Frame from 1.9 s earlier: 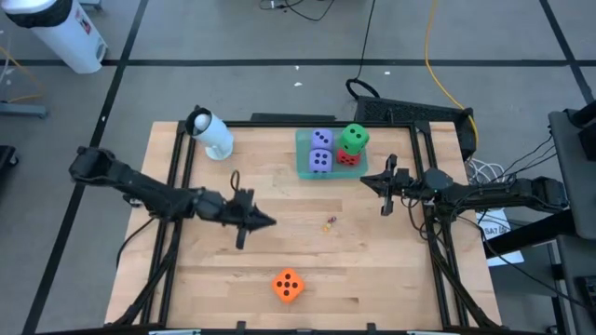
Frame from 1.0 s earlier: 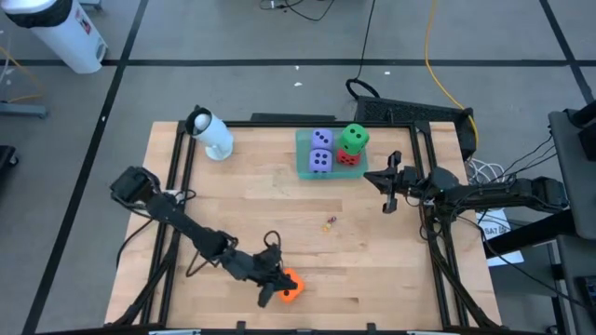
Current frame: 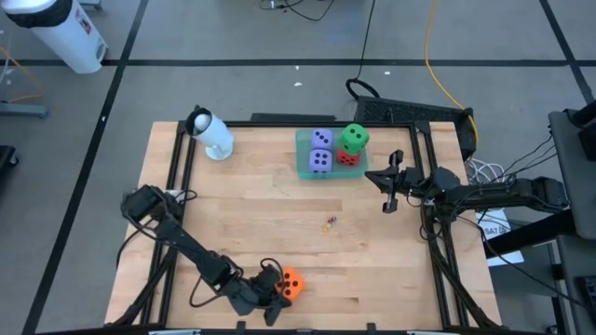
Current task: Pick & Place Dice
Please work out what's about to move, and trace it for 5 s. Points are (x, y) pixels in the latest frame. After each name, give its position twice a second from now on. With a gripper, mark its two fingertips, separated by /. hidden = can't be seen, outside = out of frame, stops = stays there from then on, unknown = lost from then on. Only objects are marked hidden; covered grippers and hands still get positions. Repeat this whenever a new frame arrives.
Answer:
orange die: (288, 284) (300, 257) (305, 231) (302, 219) (301, 219) (301, 220) stops
robot's left gripper: (293, 306)/(293, 306) (303, 275)/(303, 276) (309, 246)/(310, 246) (299, 236)/(300, 236) (302, 248)/(302, 248) (305, 225)/(306, 226) (312, 211)/(309, 233) (309, 200)/(307, 227) (308, 208)/(302, 233) (307, 205)/(301, 229) (306, 204)/(301, 228)

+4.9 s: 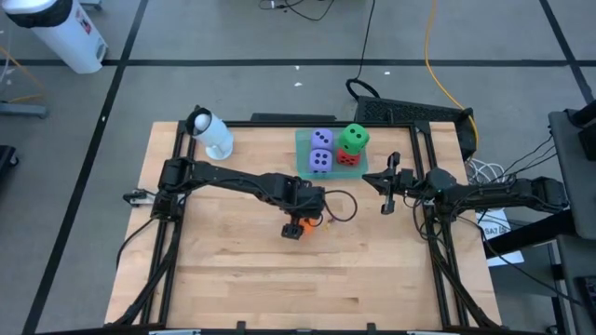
orange die: (304, 221) (304, 228) (305, 228) (306, 229) (307, 229) (308, 224) (314, 201) (319, 178) (320, 163) (317, 154) (320, 152)
robot's left gripper: (306, 204)/(300, 227) (309, 210)/(302, 234) (307, 208)/(301, 233) (307, 212)/(301, 236) (309, 212)/(304, 236) (308, 218)/(303, 241) (310, 211)/(306, 235) (314, 169)/(318, 195) (313, 146)/(321, 169) (308, 143)/(319, 163) (313, 141)/(323, 162)

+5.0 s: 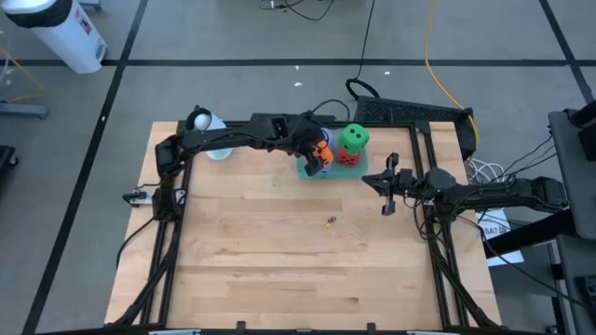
robot's right gripper: (363, 177)/(363, 177) (347, 174)/(347, 174) (327, 159)/(327, 159) (325, 154)/(325, 154) stops

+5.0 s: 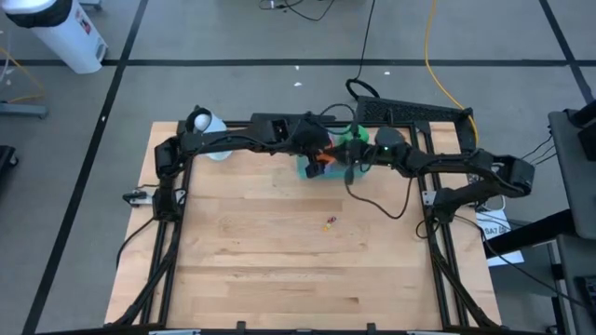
robot's left gripper: (322, 137)/(328, 160) (323, 140)/(329, 163) (321, 141)/(330, 161) (326, 143)/(333, 164) (326, 144)/(333, 164) (325, 142)/(332, 163) (323, 140)/(330, 161) (321, 141)/(326, 163) (325, 144)/(327, 168) (333, 144)/(334, 169) (335, 146)/(334, 171)
robot's right gripper: (324, 153)/(324, 153) (327, 156)/(327, 156) (332, 154)/(332, 154) (334, 159)/(334, 159) (333, 161)/(333, 161) (333, 162)/(333, 162) (331, 158)/(331, 158) (331, 156)/(331, 156) stops

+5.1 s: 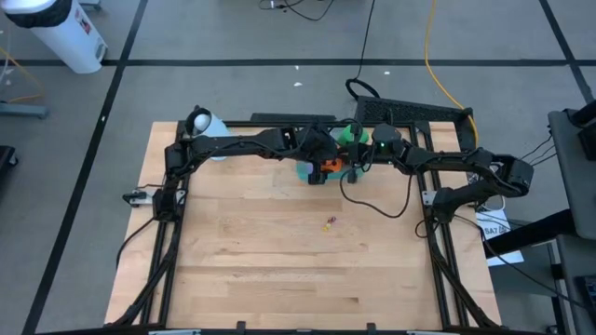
robot's left gripper: (335, 147)/(334, 171) (335, 145)/(335, 170) (335, 146)/(335, 171) (334, 144)/(335, 168) (334, 141)/(334, 166) (334, 144)/(337, 168) (333, 137)/(339, 159) (320, 133)/(326, 156) (295, 152)/(301, 178) (331, 193)/(330, 217) (327, 174)/(330, 196)

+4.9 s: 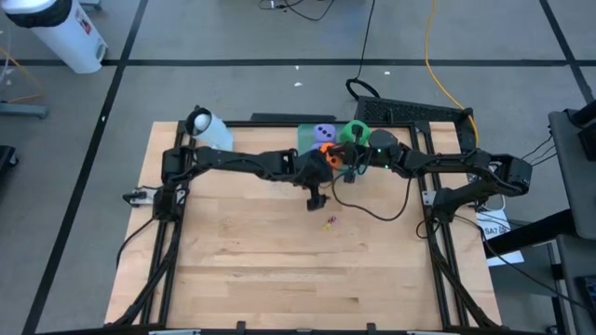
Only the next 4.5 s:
orange die: (329, 156) (330, 153) (330, 148) (330, 143) stops
robot's left gripper: (327, 174)/(330, 197) (327, 169)/(330, 191) (323, 161)/(329, 184) (319, 152)/(328, 173) (319, 150)/(328, 171) (315, 152)/(324, 173) (302, 155)/(311, 177) (264, 162)/(271, 185) (253, 169)/(257, 185) (255, 184)/(255, 185)
robot's right gripper: (328, 152)/(328, 152) (326, 153)/(326, 153) (325, 155)/(325, 155) (326, 152)/(326, 152) (326, 149)/(326, 149) (331, 149)/(331, 149) (349, 159)/(349, 159) (365, 166)/(365, 166) (357, 181)/(357, 181) (360, 183)/(360, 183)

